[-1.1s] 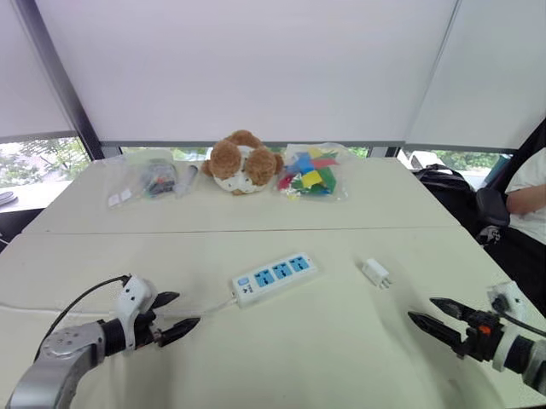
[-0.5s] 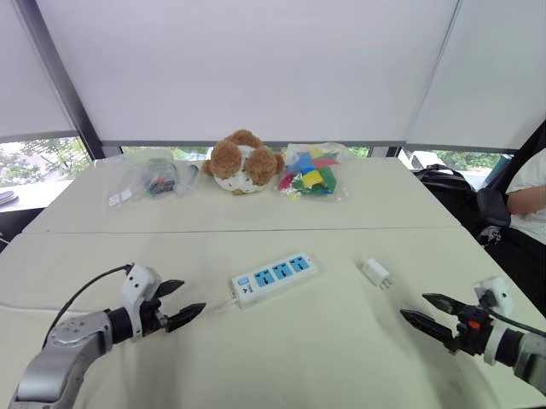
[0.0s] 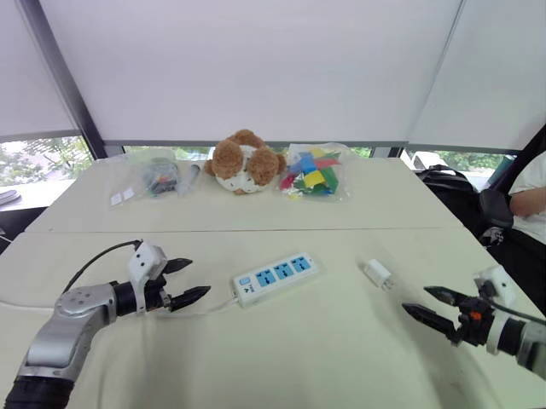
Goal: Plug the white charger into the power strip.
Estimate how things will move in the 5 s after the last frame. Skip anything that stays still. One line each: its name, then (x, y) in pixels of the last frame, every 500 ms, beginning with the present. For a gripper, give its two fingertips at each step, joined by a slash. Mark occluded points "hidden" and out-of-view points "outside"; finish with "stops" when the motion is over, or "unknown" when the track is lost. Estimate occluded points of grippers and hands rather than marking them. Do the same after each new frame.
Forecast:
white power strip with blue sockets: (276, 279) (280, 278) (282, 273) (292, 285) (304, 299) (305, 296) (307, 293) (311, 292) (313, 290) (312, 290) (308, 291)
white charger: (378, 273) (382, 274) (383, 275) (389, 277) (397, 279) (395, 278) (393, 275) (389, 278) (389, 278) (381, 275) (358, 265)
left gripper: (193, 261)/(212, 286) (239, 272)/(250, 303) (247, 269)/(259, 296) (255, 276)/(264, 306) (266, 284)/(270, 318) (268, 283)/(273, 317) (270, 282)/(277, 315) (274, 280)/(281, 313) (277, 279)/(283, 312) (277, 278)/(283, 310) (273, 277)/(277, 308)
right gripper: (423, 288)/(402, 304) (373, 273)/(360, 301) (368, 273)/(355, 302) (378, 263)/(368, 283) (388, 254)/(384, 264) (394, 263)/(389, 277) (400, 268)/(395, 287) (396, 271)/(390, 290) (391, 270)/(383, 288) (378, 263)/(369, 280) (357, 253)/(348, 267)

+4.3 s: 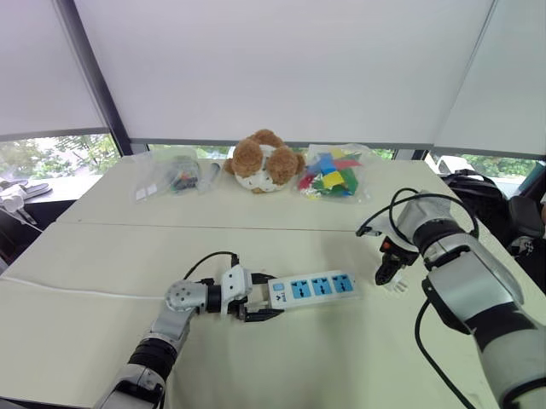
white power strip with blue sockets: (313, 290) (310, 290) (306, 291) (302, 291) (300, 291) (293, 295) (285, 300) (285, 303) (285, 307) (287, 310) (293, 311)
white charger: (391, 279) (368, 269) (345, 259) (333, 264) (329, 273) (321, 279) (313, 286) (313, 290) (312, 293) (315, 296) (323, 299)
left gripper: (278, 279)/(285, 311) (275, 277)/(279, 309) (271, 276)/(274, 307) (267, 275)/(269, 306) (265, 275)/(266, 307) (259, 279)/(260, 311) (251, 285)/(252, 317) (250, 288)/(251, 320) (250, 290)/(250, 323) (252, 291)/(251, 324) (258, 292)/(257, 324)
right gripper: (386, 268)/(377, 285) (365, 257)/(356, 272) (344, 246)/(335, 260) (333, 252)/(324, 264) (329, 262)/(320, 273) (321, 267)/(314, 280) (312, 274)/(306, 289) (311, 278)/(306, 294) (310, 282)/(307, 299) (313, 285)/(310, 302) (321, 288)/(316, 304)

